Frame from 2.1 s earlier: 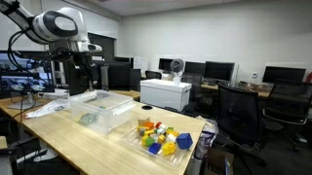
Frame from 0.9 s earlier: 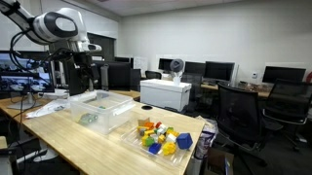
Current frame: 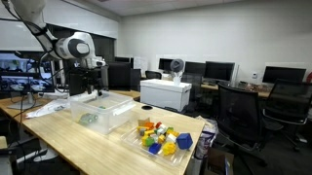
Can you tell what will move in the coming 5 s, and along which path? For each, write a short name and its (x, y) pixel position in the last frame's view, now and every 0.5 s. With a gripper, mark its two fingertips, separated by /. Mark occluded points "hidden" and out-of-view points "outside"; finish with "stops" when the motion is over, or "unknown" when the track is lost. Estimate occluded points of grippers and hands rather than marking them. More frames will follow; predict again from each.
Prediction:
gripper: (100, 95)/(90, 94) (104, 98)/(95, 96) (105, 96)/(96, 94) (112, 102)/(102, 101) (107, 103)/(98, 100) (105, 108)/(95, 105) (113, 108)/(104, 106) (110, 103)/(101, 101) (107, 103)/(97, 101) (108, 107)/(99, 105) (109, 107)/(104, 107)

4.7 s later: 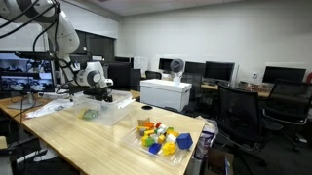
blue and green toy block: (104, 107) (104, 107) (111, 80) (140, 84) (147, 102) (144, 115) (140, 124) (138, 127) stops
gripper: (110, 107)/(102, 106) (109, 107)/(104, 106) (110, 83)/(105, 82) (144, 85)/(141, 83) (151, 108)/(151, 103) (149, 114)/(151, 108) (143, 115)/(150, 105) (128, 81)/(129, 74) (106, 86)/(102, 81) (97, 90)/(91, 86) (96, 91)/(90, 88)

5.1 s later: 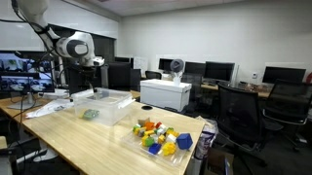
gripper: (95, 92)/(89, 89) (85, 96)/(78, 93) (89, 99)/(83, 95) (92, 98)/(83, 95) (95, 98)/(84, 97) (94, 107)/(82, 105) (98, 110)/(87, 108) (99, 112)/(88, 110) (101, 114)/(90, 112) (103, 115)/(93, 113) (109, 117)/(99, 115)

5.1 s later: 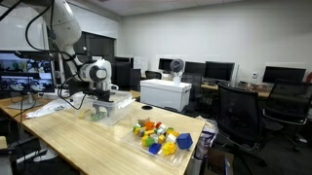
green toy tractor: (98, 116) (97, 115) (97, 115) (97, 115) (96, 115) (94, 107) (99, 89) (110, 88) (125, 98) (146, 103) (147, 112)
gripper: (109, 117)/(99, 114) (101, 104)/(90, 102) (100, 109)/(90, 107) (104, 116)/(94, 113) (101, 116)/(92, 114) (100, 113)/(93, 112) (101, 90)/(96, 88) (111, 90)/(110, 86) (127, 109)/(130, 101) (151, 109)/(152, 101) (142, 122)/(145, 115)

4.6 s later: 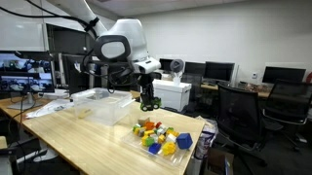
green toy tractor: (151, 104) (146, 114) (142, 125) (138, 133) stops
gripper: (151, 110)/(153, 103) (141, 122)/(144, 114) (141, 115)/(145, 104) (105, 83)/(101, 78) (79, 100)/(71, 97) (86, 90)/(77, 87) (93, 99)/(85, 96) (95, 106)/(86, 103) (91, 108)/(81, 105) (91, 110)/(80, 107) (92, 113)/(82, 110)

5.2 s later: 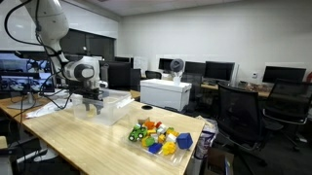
gripper: (97, 114)/(87, 111) (96, 104)/(86, 101) (93, 100)/(82, 98) (92, 107)/(79, 105) (92, 108)/(78, 106) (92, 105)/(77, 104) (91, 104)/(75, 104) (88, 103)/(72, 103) (92, 101)/(77, 102) (97, 103)/(82, 103) (102, 102)/(87, 103)

